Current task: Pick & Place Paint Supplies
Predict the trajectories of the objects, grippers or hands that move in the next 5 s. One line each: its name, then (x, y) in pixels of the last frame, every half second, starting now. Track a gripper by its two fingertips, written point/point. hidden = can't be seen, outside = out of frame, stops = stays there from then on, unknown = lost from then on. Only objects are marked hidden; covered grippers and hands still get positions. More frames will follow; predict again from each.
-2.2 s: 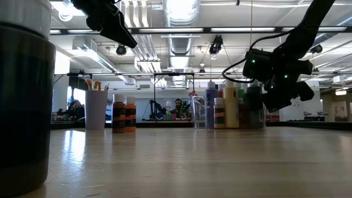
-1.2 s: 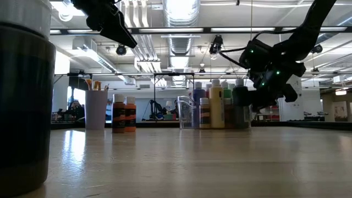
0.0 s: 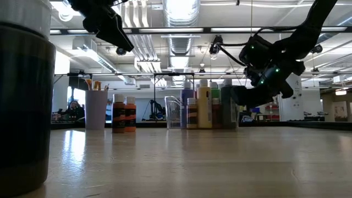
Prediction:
robot's left gripper: (133, 46)/(132, 47) (126, 48)/(126, 48) (120, 54)/(123, 54) (118, 68)/(121, 69) (120, 87)/(122, 88) (125, 83)/(129, 83) (128, 86)/(135, 82) (125, 89)/(131, 86) (125, 99)/(131, 97) stops
robot's right gripper: (249, 107)/(249, 107) (250, 95)/(250, 95) (259, 104)/(259, 104) (255, 110)/(255, 110) (250, 109)/(250, 109) (251, 110)/(251, 110) stops

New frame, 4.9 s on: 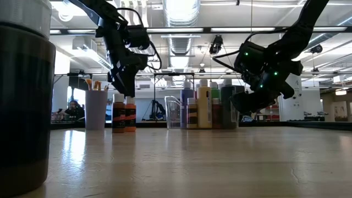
small orange paint bottle: (130, 114) (130, 114) (130, 114) (130, 114) (130, 114) (137, 106) (157, 74) (167, 71) (170, 92) (173, 104) (175, 111)
robot's left gripper: (127, 99)/(131, 96) (125, 102)/(130, 98) (126, 103)/(131, 100) (127, 103)/(131, 101) (126, 105)/(128, 104) (130, 100)/(132, 99) (151, 69)/(152, 67) (162, 64)/(163, 63) (164, 85)/(165, 84) (169, 95)/(170, 95) (170, 104)/(172, 104)

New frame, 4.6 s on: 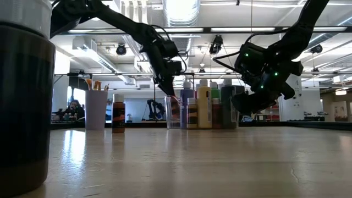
small orange paint bottle: (174, 107) (176, 113) stops
robot's left gripper: (169, 98)/(170, 97) (171, 105)/(172, 105) (171, 107)/(173, 106) (159, 90)/(161, 89) (151, 52)/(154, 49) (132, 54)/(133, 51) (126, 72)/(126, 70) (130, 71)/(130, 68) (120, 83)/(118, 80) (118, 86)/(117, 83) (120, 91)/(118, 86)
robot's right gripper: (253, 113)/(253, 112) (253, 113)/(253, 113) (253, 113)/(253, 113) (255, 114)/(255, 114) (255, 114)/(255, 114) (262, 84)/(262, 84) (279, 51)/(279, 51) (287, 39)/(287, 39) (292, 23)/(292, 23) (301, 18)/(301, 18) (301, 21)/(301, 21)

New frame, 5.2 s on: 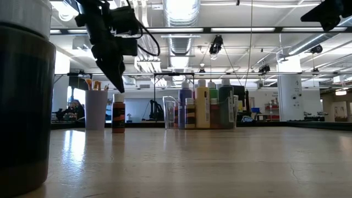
small rust-brown paint bottle: (118, 114) (118, 114) (118, 114) (118, 114) (119, 114) (119, 114) (120, 114) (120, 114) (120, 114) (130, 103) (154, 77)
robot's left gripper: (121, 90)/(119, 87) (124, 89)/(122, 86) (119, 98)/(117, 95) (120, 108)/(117, 106) (123, 103)/(120, 101) (120, 102)/(117, 100) (120, 101)/(119, 100) (121, 101)/(120, 99) (122, 100)/(120, 99) (122, 100)/(121, 99) (147, 71)/(148, 70)

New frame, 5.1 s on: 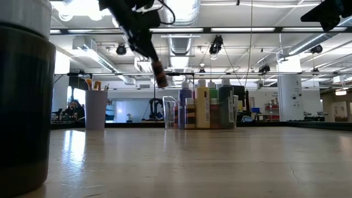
small rust-brown paint bottle: (158, 71) (164, 83) (169, 95) (174, 107) (174, 112) stops
robot's left gripper: (153, 64)/(154, 62) (166, 66)/(167, 66) (166, 84)/(168, 83) (168, 97)/(169, 97) (170, 105)/(171, 105) (169, 105)/(171, 105) (164, 92)/(166, 93) (160, 52)/(159, 49) (151, 10)/(147, 2) outside (97, 12)/outside

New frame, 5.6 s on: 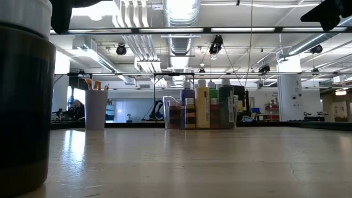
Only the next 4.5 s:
dark brown paint bottle with white cap: (25, 97) (25, 97) (25, 97) (25, 97) (25, 97) (26, 96) (27, 95) (90, 62) (160, 56) (186, 50)
robot's left gripper: (69, 13)/outside (62, 21)/outside (67, 16)/outside (66, 26)/outside (75, 23)/outside (82, 22)/outside (66, 12)/outside outside (167, 28)/(160, 19) (184, 28)/(183, 22)

